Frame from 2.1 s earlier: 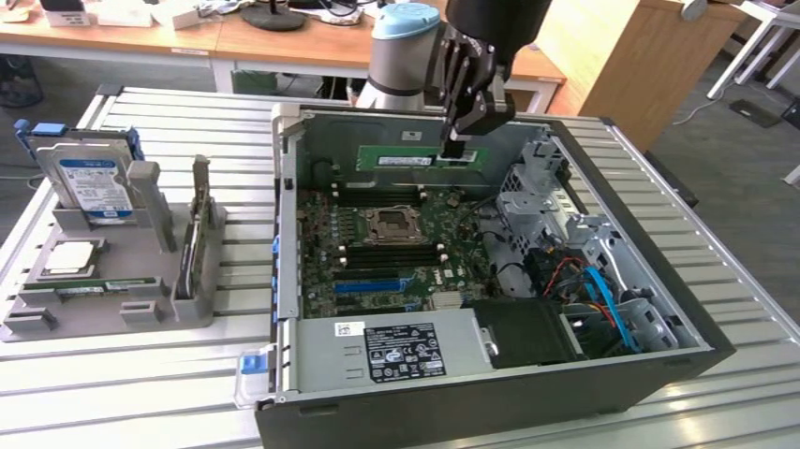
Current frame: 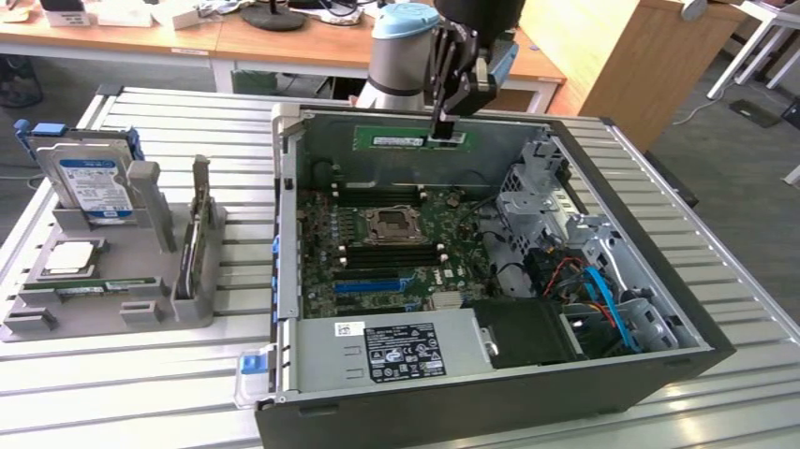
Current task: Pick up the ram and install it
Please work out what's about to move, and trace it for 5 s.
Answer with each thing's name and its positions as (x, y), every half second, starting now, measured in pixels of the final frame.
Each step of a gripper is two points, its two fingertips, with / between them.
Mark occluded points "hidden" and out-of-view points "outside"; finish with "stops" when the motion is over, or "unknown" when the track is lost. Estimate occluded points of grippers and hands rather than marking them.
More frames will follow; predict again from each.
green RAM stick: (412, 138) (411, 135) (410, 133) (409, 137) (408, 142) (405, 150) (405, 154) (405, 154) (410, 155) stops
robot gripper: (441, 138)/(440, 135) (440, 135)/(438, 132) (439, 133)/(438, 130) (438, 137)/(437, 133) (437, 142)/(436, 139) (435, 150)/(434, 146) (434, 154)/(432, 150) (434, 154)/(432, 151) (438, 155)/(436, 152) stops

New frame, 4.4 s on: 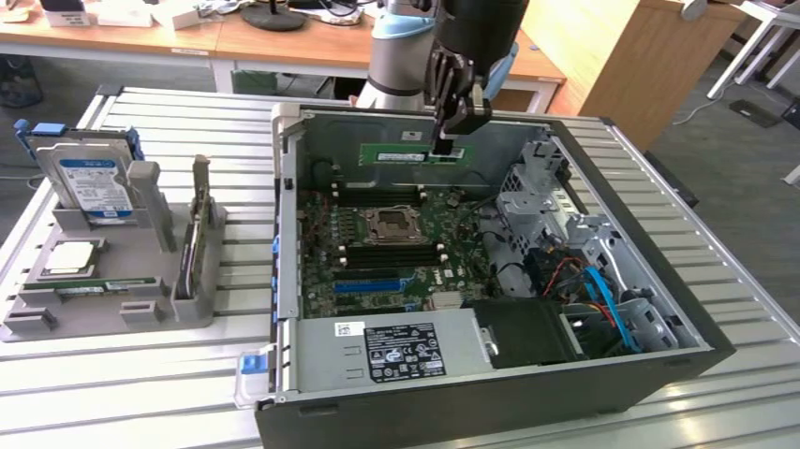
green RAM stick: (415, 156) (415, 157) (414, 159) (414, 160) (414, 162) (413, 162) (413, 163) (412, 165) (411, 170) (410, 174) (409, 178)
robot gripper: (441, 156)/(440, 152) (441, 157)/(440, 154) (441, 159)/(439, 155) (440, 160)/(439, 156) (440, 162)/(439, 158) (440, 162)/(438, 159) (439, 163)/(438, 159) (439, 165)/(438, 161) (437, 170)/(436, 166) (436, 174)/(435, 171) (435, 178)/(434, 175)

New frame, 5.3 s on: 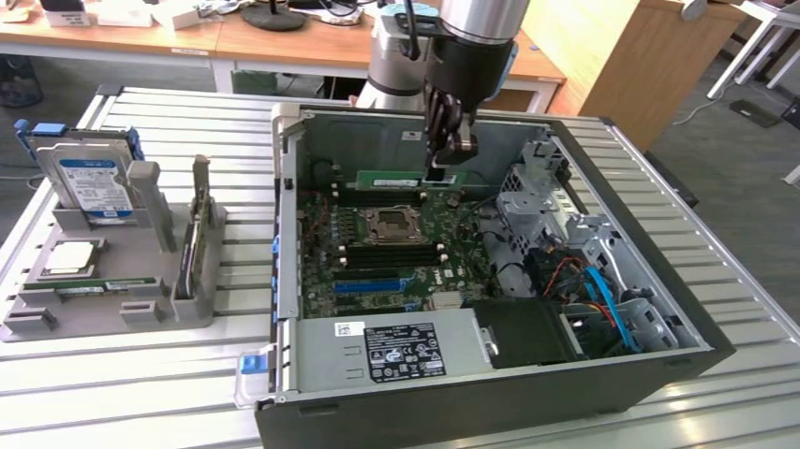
green RAM stick: (408, 181) (407, 184) (405, 188) (404, 192) (403, 195) (402, 198) (402, 199) (402, 200) (402, 203) (402, 206) (402, 209)
robot gripper: (434, 181)/(432, 177) (433, 185)/(432, 182) (432, 189)/(430, 185) (430, 192)/(429, 188) (429, 195)/(428, 191) (429, 198)/(428, 194) (429, 199)/(428, 195) (430, 200)/(429, 197) (430, 203)/(428, 199) (429, 206)/(428, 202) (428, 209)/(427, 206)

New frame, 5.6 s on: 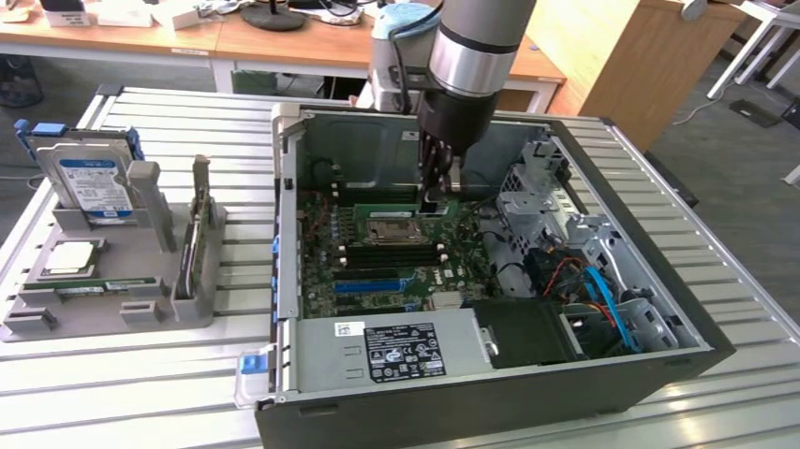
green RAM stick: (401, 213) (400, 218) (399, 222) (399, 224) (399, 224) (399, 226) (398, 228) (398, 229) stops
robot gripper: (428, 213)/(426, 210) (426, 217)/(425, 213) (425, 221)/(424, 217) (425, 223)/(424, 219) (425, 223)/(424, 220) (425, 224)/(424, 221) (424, 226)/(423, 223) (424, 229)/(422, 225) (423, 232)/(422, 228) stops

